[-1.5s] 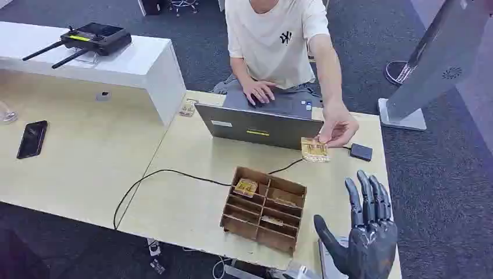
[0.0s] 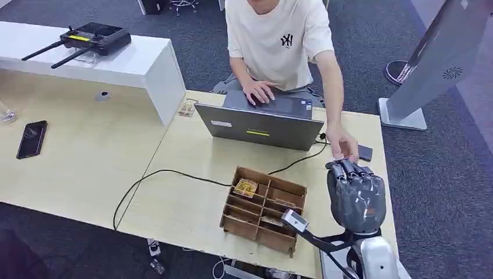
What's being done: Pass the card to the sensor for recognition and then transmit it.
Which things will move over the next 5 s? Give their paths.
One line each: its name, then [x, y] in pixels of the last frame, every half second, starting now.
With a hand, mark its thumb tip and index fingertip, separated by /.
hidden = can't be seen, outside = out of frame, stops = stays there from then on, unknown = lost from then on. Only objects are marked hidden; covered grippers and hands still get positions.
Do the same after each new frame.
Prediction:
yellow patterned card: [339, 167] [365, 177] [391, 187] [375, 215] [348, 243] [325, 250] hidden hidden [340, 244] [339, 248] [338, 253]
black robot hand: [334, 174]/[329, 165] [371, 184]/[367, 176] [409, 194]/[405, 187] [391, 220]/[390, 211] [359, 244]/[358, 234] [327, 245]/[324, 237] [331, 236]/[331, 228] [336, 235]/[336, 228] [340, 235]/[341, 228] [341, 238]/[341, 230] [339, 242]/[339, 234]
human hand on the left: [276, 84]/[273, 99] [270, 89]/[263, 102] [264, 94]/[253, 106] [263, 95]/[251, 106] [263, 96]/[251, 107] [259, 92]/[248, 101] [241, 77]/[233, 80] [234, 85]/[226, 87] [227, 92]/[218, 94] [224, 96]/[215, 97] [223, 96]/[214, 97]
human hand on the right: [338, 159]/[352, 161] [337, 156]/[348, 159] [336, 154]/[344, 157] [336, 154]/[343, 157] [336, 154]/[343, 157] [336, 156]/[343, 158] [337, 156]/[345, 158] stops

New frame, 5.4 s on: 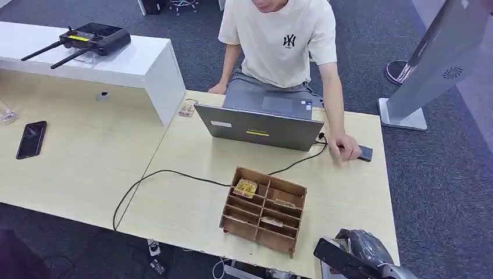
yellow patterned card: [338, 255] [338, 255] [338, 256] [345, 233] [345, 203] [337, 162] [333, 119] [333, 103] [346, 126] [350, 129] [349, 129]
black robot hand: [338, 244]/[337, 236] [338, 244]/[337, 236] [337, 244]/[337, 237] [354, 226]/[351, 219] [360, 200]/[357, 192] [350, 160]/[349, 151] [345, 118]/[345, 107] [341, 105]/[342, 93] [331, 123]/[354, 90] [315, 170]/[356, 127] [301, 199]/[335, 164]
human hand on the left: [223, 96]/[214, 97] [223, 96]/[214, 97] [223, 96]/[214, 97] [223, 96]/[214, 97] [223, 96]/[214, 97] [223, 96]/[214, 97] [223, 96]/[214, 97] [223, 96]/[214, 97] [223, 95]/[214, 97] [236, 88]/[229, 92] [247, 82]/[240, 86]
human hand on the right: [337, 160]/[345, 159] [339, 157]/[348, 160] [342, 153]/[354, 157] [336, 154]/[343, 161] [326, 145]/[334, 155] [312, 123]/[329, 137] [302, 106]/[322, 120] [311, 105]/[328, 108] [336, 126]/[345, 132] [340, 133]/[354, 139] [338, 133]/[356, 138]

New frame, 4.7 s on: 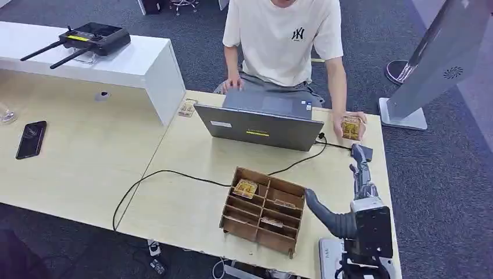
yellow patterned card: [350, 128] [347, 130] [344, 131] [342, 134] stops
black robot hand: [308, 192]/[355, 146] [297, 203]/[321, 176] [285, 214]/[286, 207] [283, 224]/[286, 201] [282, 221]/[286, 198] [283, 215]/[285, 201] [285, 214]/[286, 200] [287, 213]/[288, 198] [289, 210]/[290, 199] [289, 207]/[290, 200] [289, 205]/[290, 199]
human hand on the left: [243, 85]/[236, 89] [250, 80]/[243, 84] [257, 76]/[250, 80] [244, 84]/[240, 88] [238, 92]/[232, 96] [239, 91]/[233, 96] [242, 91]/[237, 96] [263, 67]/[262, 70] [273, 55]/[274, 57] [263, 82]/[263, 86] [265, 75]/[268, 79]

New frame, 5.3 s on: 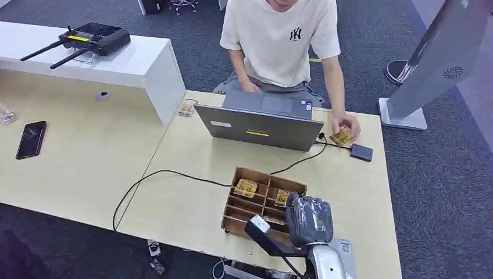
yellow patterned card: [286, 199] [288, 196] [296, 184] [309, 177] [314, 174] [316, 138] [318, 112] [320, 111] [320, 102] [332, 118] [338, 128]
black robot hand: [290, 205]/[291, 198] [293, 202]/[293, 195] [303, 192]/[304, 186] [320, 189]/[321, 185] [326, 187]/[326, 183] [325, 146]/[325, 141] [327, 116]/[328, 111] [324, 115]/[327, 109] [310, 126]/[338, 90] [312, 173]/[345, 134] [314, 210]/[349, 167]
human hand on the left: [259, 89]/[257, 95] [275, 63]/[281, 66] [251, 88]/[248, 93] [245, 93]/[240, 99] [246, 92]/[241, 98] [250, 92]/[245, 98] [252, 92]/[247, 98] [253, 92]/[248, 98] [252, 92]/[247, 98] [246, 91]/[241, 96] [246, 90]/[243, 95]
human hand on the right: [335, 133]/[352, 138] [340, 139]/[360, 138] [337, 129]/[354, 135] [337, 131]/[350, 131] [344, 132]/[350, 134] [332, 128]/[347, 134] [334, 106]/[346, 112] [323, 109]/[334, 115] [320, 100]/[330, 106] [331, 118]/[337, 122] [336, 126]/[341, 129]

